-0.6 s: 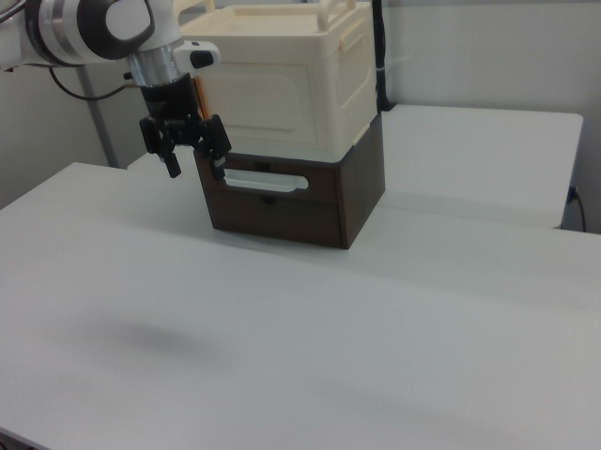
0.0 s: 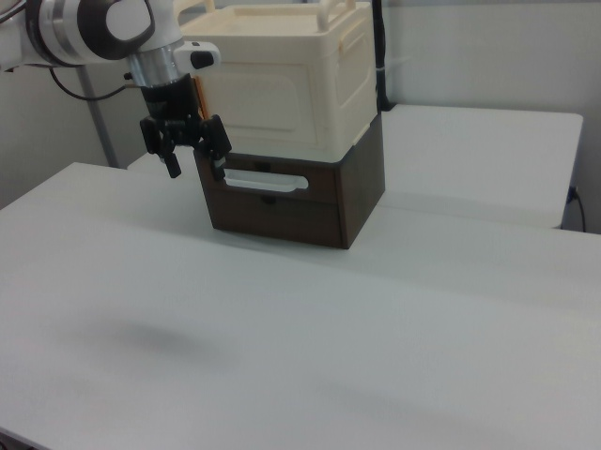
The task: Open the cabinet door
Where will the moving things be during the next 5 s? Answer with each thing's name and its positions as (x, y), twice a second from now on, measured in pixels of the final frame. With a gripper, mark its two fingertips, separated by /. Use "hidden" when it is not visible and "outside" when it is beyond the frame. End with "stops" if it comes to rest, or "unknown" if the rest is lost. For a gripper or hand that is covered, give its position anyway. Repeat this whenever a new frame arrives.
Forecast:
cream cabinet door with copper handle: (254, 103) (254, 103) (254, 103) (254, 103) (254, 103) (254, 103) (253, 104) (249, 110) (244, 116) (248, 123) (254, 130)
gripper: (220, 179)/(179, 177) (223, 174)/(183, 170) (220, 125)/(181, 123) (214, 98)/(176, 96) (221, 94)/(184, 92) (213, 97)/(191, 97) (203, 97)/(197, 97) (192, 108)/(185, 108) (191, 113)/(158, 114) (186, 79)/(142, 80) (192, 90)/(149, 89)

